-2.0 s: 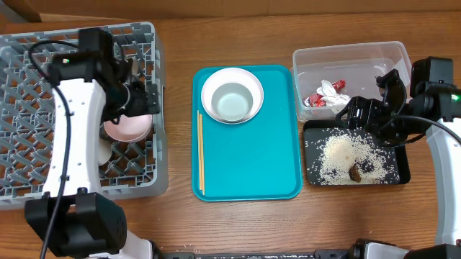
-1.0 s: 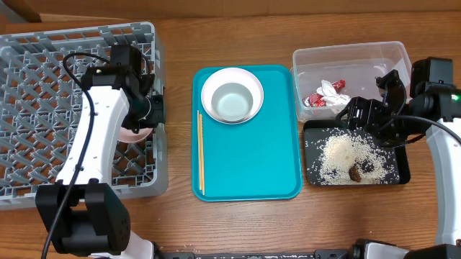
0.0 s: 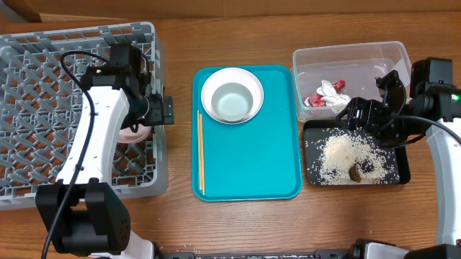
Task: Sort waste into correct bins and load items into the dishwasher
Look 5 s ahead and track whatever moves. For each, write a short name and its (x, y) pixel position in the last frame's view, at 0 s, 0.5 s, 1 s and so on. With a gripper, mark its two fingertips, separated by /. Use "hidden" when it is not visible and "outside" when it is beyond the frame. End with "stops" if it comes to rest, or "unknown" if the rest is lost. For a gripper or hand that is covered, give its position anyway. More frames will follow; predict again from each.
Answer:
pink bowl: (128, 121) (128, 121) (128, 121) (127, 105) (128, 96) (122, 99) (113, 106) hidden hidden hidden (107, 119)
robot's left gripper: (134, 123)/(170, 118) (145, 121)/(160, 118) (152, 122)/(152, 122) (154, 103)/(154, 103) (129, 89)/(129, 89) (123, 94)/(123, 94) (112, 113)/(115, 105) (99, 118)/(110, 103) (157, 91)/(187, 98) (231, 102)/(255, 117) (238, 120)/(242, 123)

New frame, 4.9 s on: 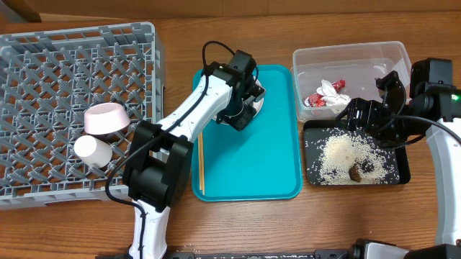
light grey bowl: (232, 101) (224, 112) (174, 64) (144, 65) (121, 68) (108, 76) (107, 84) stops
pale pink plate: (232, 95) (228, 106) stops
robot's left gripper: (237, 119)/(244, 124) (237, 119)/(237, 119) (183, 64)/(183, 64) (135, 56)/(135, 56) (111, 68)/(111, 68) (86, 94)/(87, 76) (139, 74)/(166, 75) (184, 120)/(221, 118) (184, 133)/(222, 126) (190, 148)/(222, 142) (202, 155)/(226, 150)

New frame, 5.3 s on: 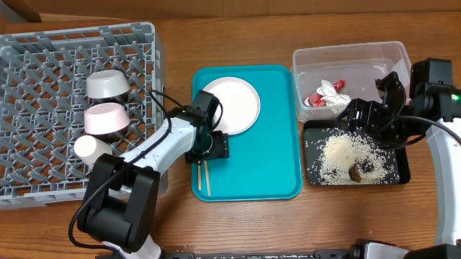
pale pink plate: (228, 106) (240, 103) (251, 99) stops
wooden chopstick: (205, 155) (208, 148) (211, 140) (153, 112) hidden hidden hidden hidden hidden hidden hidden
wooden chopstick: (199, 150) (199, 150) (199, 150) (199, 150) (199, 150) (199, 150) (199, 150) (199, 150) (199, 150) (207, 152) (187, 117)
robot's left gripper: (204, 156)/(224, 153) (214, 156)/(215, 156) (209, 139)/(209, 139) (151, 109)/(151, 108) (143, 111)/(156, 107) (195, 131)/(212, 129) (198, 153)/(216, 151) (195, 154)/(215, 152) (196, 154)/(216, 152) (206, 156)/(206, 156) (183, 117)/(184, 117)

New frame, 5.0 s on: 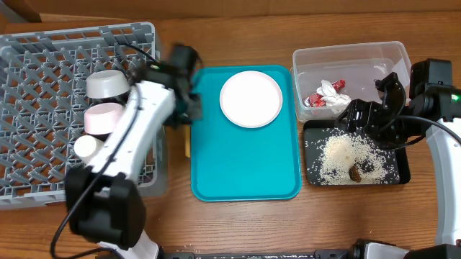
pale pink plate: (251, 99) (251, 99) (251, 99) (251, 99) (246, 103) (229, 112) (199, 83) (168, 70) (152, 71) (144, 78) (150, 73)
wooden chopstick: (187, 117) (140, 116) hidden hidden hidden hidden hidden hidden hidden hidden hidden
robot's left gripper: (183, 117)/(184, 117) (132, 111)/(147, 107) (165, 107)/(177, 104) (242, 96)/(265, 105) (253, 125)/(264, 131) (254, 127)/(254, 127) (236, 74)/(236, 74) (173, 59)/(173, 59) (163, 60)/(163, 60) (162, 68)/(162, 67) (154, 61)/(154, 61)

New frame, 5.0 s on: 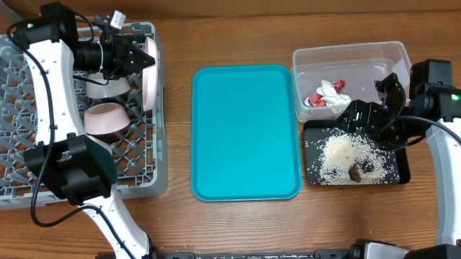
pale pink plate: (150, 73) (148, 91) stops
robot's left gripper: (154, 61)/(154, 61) (129, 88)/(154, 73) (82, 112)/(121, 95) (83, 148)/(125, 134) (96, 170)/(140, 161) stops
robot's right gripper: (336, 125)/(368, 135) (336, 125)/(368, 135) (336, 124)/(368, 135) (342, 113)/(375, 122) (368, 116)/(409, 124) (369, 138)/(413, 147) (364, 141)/(407, 148) (357, 127)/(401, 127) (337, 140)/(377, 133) (329, 149)/(366, 143) (329, 149)/(366, 143)

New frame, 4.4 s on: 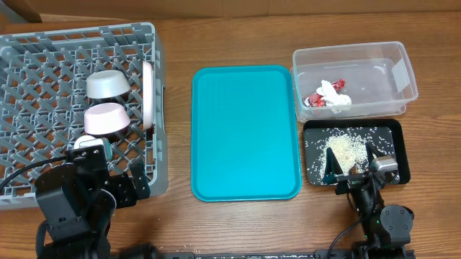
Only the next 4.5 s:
robot's left gripper: (97, 171)/(140, 162) (97, 171)/(140, 162) (99, 171)/(142, 163) (127, 151)/(169, 156) (141, 144)/(180, 151) (142, 150)/(180, 155) stops

